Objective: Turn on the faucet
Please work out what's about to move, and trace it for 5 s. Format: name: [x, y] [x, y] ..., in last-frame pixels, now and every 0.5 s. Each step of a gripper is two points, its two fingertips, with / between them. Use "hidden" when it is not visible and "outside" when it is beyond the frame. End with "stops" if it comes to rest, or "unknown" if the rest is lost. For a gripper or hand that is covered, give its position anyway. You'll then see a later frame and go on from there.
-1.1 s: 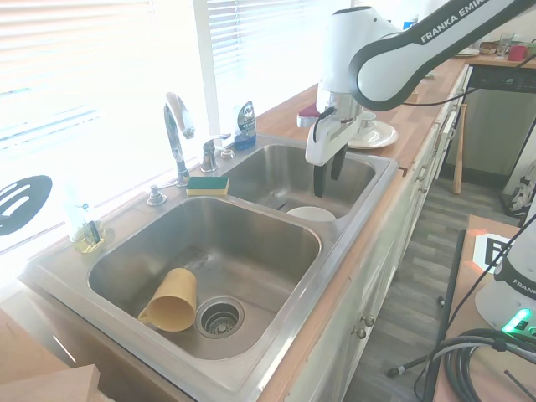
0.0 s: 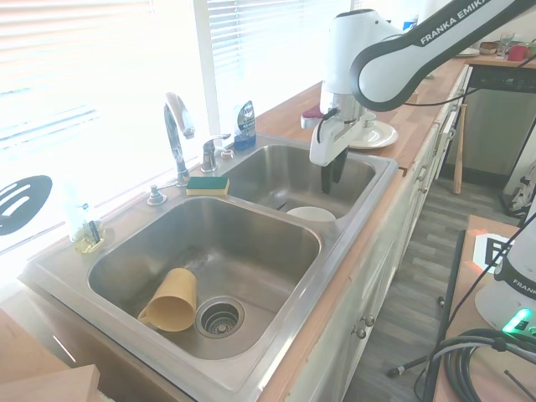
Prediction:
gripper: [337, 181]/[328, 192] [335, 183]/[331, 188] [320, 182]/[320, 182] [267, 167]/[267, 167] [237, 159]/[237, 159] [221, 150]/[221, 150] [213, 138]/[213, 138] [212, 124]/[212, 124] [220, 132]/[220, 132] [247, 162]/[247, 162] [253, 162]/[253, 162]

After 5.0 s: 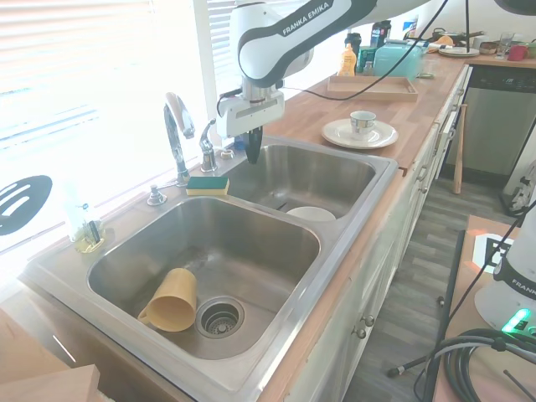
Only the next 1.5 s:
gripper: [253, 162]/[253, 162] [281, 170]/[281, 170] [315, 180]/[315, 180] [333, 187]/[332, 187]

